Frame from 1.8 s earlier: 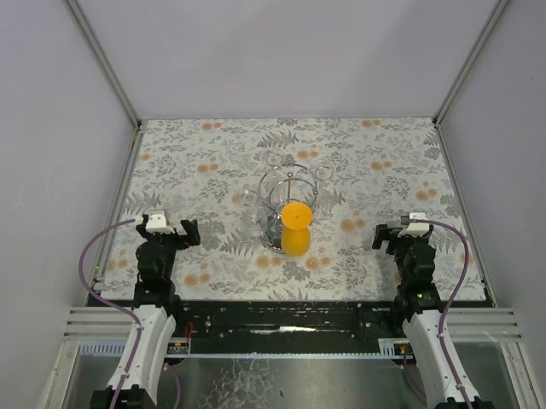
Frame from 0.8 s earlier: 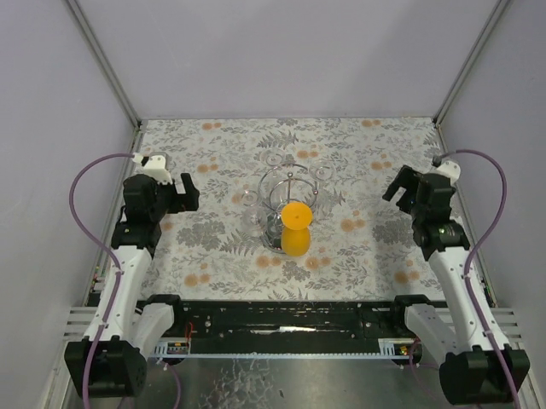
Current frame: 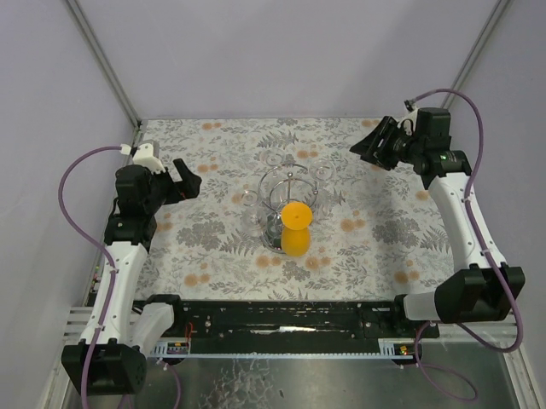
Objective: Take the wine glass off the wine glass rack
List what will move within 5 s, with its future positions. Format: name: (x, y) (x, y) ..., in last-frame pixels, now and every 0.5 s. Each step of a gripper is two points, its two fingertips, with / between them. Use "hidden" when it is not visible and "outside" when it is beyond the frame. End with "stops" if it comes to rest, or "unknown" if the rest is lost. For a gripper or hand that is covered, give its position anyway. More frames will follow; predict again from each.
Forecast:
clear wine glass: (321, 189) (321, 189) (321, 189) (321, 189) (321, 189) (321, 189) (321, 189) (321, 189) (321, 189) (321, 189) (331, 185)
robot's left gripper: (172, 182)/(201, 177) (177, 183)/(205, 178) (180, 183)/(207, 179) (181, 183)/(209, 180) (182, 183)/(209, 180) (183, 184)/(210, 181) stops
robot's right gripper: (352, 149)/(362, 156) (341, 152)/(348, 160) (334, 159)/(340, 166) (328, 161)/(334, 166) (329, 163)/(332, 166) (329, 167)/(330, 169) (328, 167)/(330, 169) (329, 166)/(331, 169) (330, 167)/(331, 167) (332, 168)/(332, 168) (340, 164)/(340, 164)

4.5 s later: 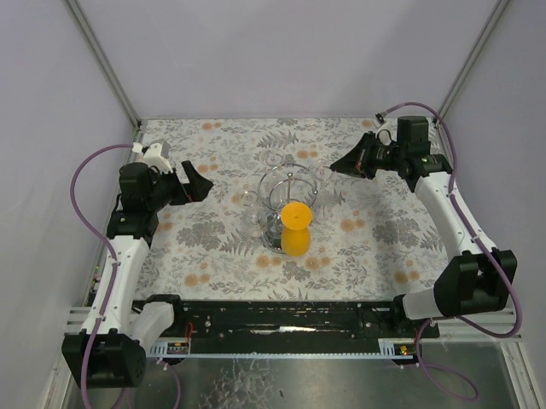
clear wine glass: (321, 189) (331, 185) (341, 180) (341, 126) (324, 104) (324, 109) (327, 116) (328, 119) (329, 122) (330, 123) (336, 123)
robot's left gripper: (186, 184)/(213, 182) (187, 183)/(213, 181) (188, 167)/(213, 166) (193, 150)/(216, 146) (226, 114)/(244, 110) (284, 108)/(300, 107) (308, 107)/(323, 109) (314, 111)/(328, 112) (319, 108)/(327, 108) (326, 119)/(331, 118) (329, 121)/(330, 121)
robot's right gripper: (332, 168)/(332, 168) (340, 163)/(340, 163) (353, 160)/(353, 160) (358, 104)/(358, 104) (340, 85)/(340, 85) (344, 90)/(344, 90) (344, 102)/(344, 102) (345, 106)/(345, 106) (346, 112)/(346, 112) (347, 112)/(347, 112) (350, 116)/(355, 117)

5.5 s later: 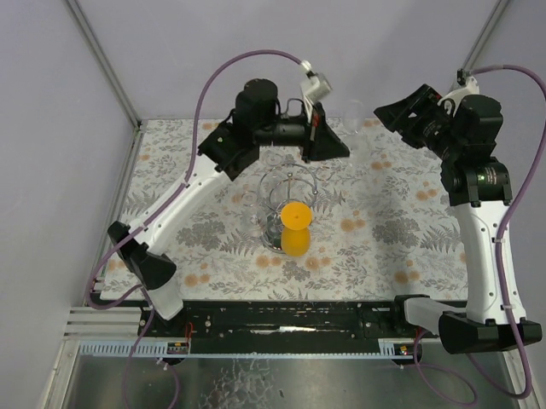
clear wine glass: (356, 131) (369, 153) (375, 170) (376, 181) (373, 185) (372, 185) (383, 178) (396, 170) (393, 168) (381, 167) (378, 168)
robot's left gripper: (348, 149)/(349, 150) (353, 197)/(353, 199) (349, 212)/(349, 214) (350, 223)/(350, 224) (345, 224)/(345, 226) (342, 227)/(341, 228) (348, 198)/(342, 237) (321, 115)/(345, 149) (286, 124)/(311, 143) (276, 126)/(301, 143) (269, 127)/(295, 143)
robot's right gripper: (377, 110)/(392, 121) (381, 117)/(400, 135) (366, 140)/(386, 155) (365, 147)/(383, 160) (367, 159)/(385, 171) (368, 161)/(385, 172) (386, 146)/(405, 156) (404, 151)/(424, 158) (395, 140)/(415, 143) (376, 136)/(396, 139) (378, 137)/(397, 142)

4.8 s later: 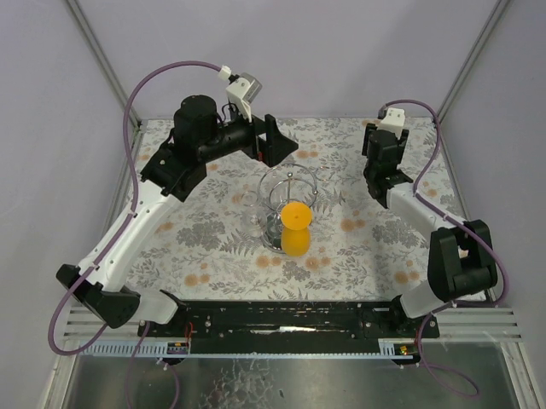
robot's left gripper: (271, 127)/(297, 143) (268, 128)/(293, 144) (268, 128)/(294, 144) (270, 132)/(294, 148) (242, 127)/(265, 127) (251, 140)/(265, 127) (255, 149)/(264, 135) (260, 148)/(265, 140) (262, 150)/(264, 146) stops
robot's right gripper: (377, 139)/(396, 143) (378, 142)/(397, 146) (378, 145)/(396, 150) (375, 144)/(401, 151) (395, 111)/(429, 121) (392, 120)/(425, 127) (392, 130)/(425, 137) (392, 130)/(426, 137) (394, 130)/(428, 137) (395, 132)/(429, 139) (397, 134)/(432, 141)

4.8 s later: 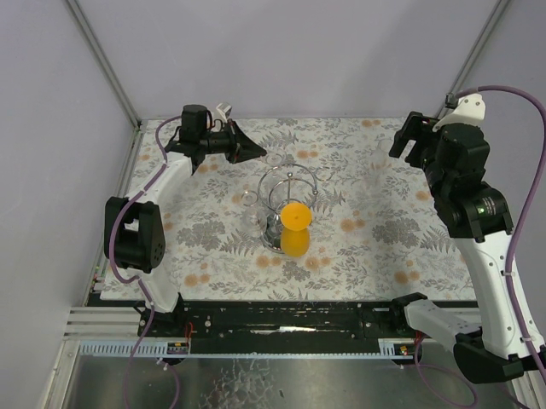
clear wine glass: (274, 177) (274, 175) (274, 171) (267, 165) (261, 142) (265, 120) (299, 131) (323, 160) (333, 183) (337, 195) (338, 201)
robot's left gripper: (263, 150)/(264, 149) (264, 149)/(264, 148) (265, 143)/(265, 142) (258, 138)/(258, 137) (254, 125)/(254, 124) (252, 98)/(253, 98) (294, 131)/(295, 132) (316, 184)/(316, 185) (322, 212)/(322, 214) (318, 231)/(318, 233) (316, 238)/(316, 239)
robot's right gripper: (398, 133)/(432, 141) (397, 134)/(431, 142) (396, 134)/(433, 142) (397, 134)/(435, 142) (397, 133)/(435, 141) (378, 116)/(414, 124) (387, 103)/(406, 122) (367, 122)/(371, 145) (356, 139)/(358, 161) (349, 158)/(352, 178) (346, 169)/(351, 186)

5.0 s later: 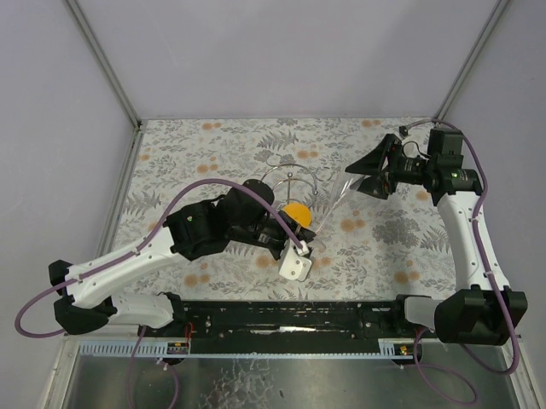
clear wine glass: (338, 201) (338, 200) (349, 178) (382, 144) (416, 144) (427, 163) (424, 169) (419, 171) (414, 172) stops
robot's left gripper: (316, 238)/(316, 240) (316, 239)/(316, 240) (324, 205)/(315, 242) (324, 183)/(323, 224) (301, 121)/(320, 157) (278, 108)/(302, 131) (277, 116)/(300, 136) (275, 123)/(297, 141) (272, 129)/(294, 146) (268, 136)/(290, 153) (265, 135)/(287, 149)
robot's right gripper: (346, 170)/(351, 186) (347, 172)/(351, 185) (361, 146)/(364, 158) (402, 103)/(411, 116) (434, 110)/(452, 121) (439, 142)/(459, 151) (431, 147)/(450, 154) (423, 146)/(442, 151) (409, 150)/(428, 152) (403, 152)/(426, 154) (413, 142)/(445, 146)

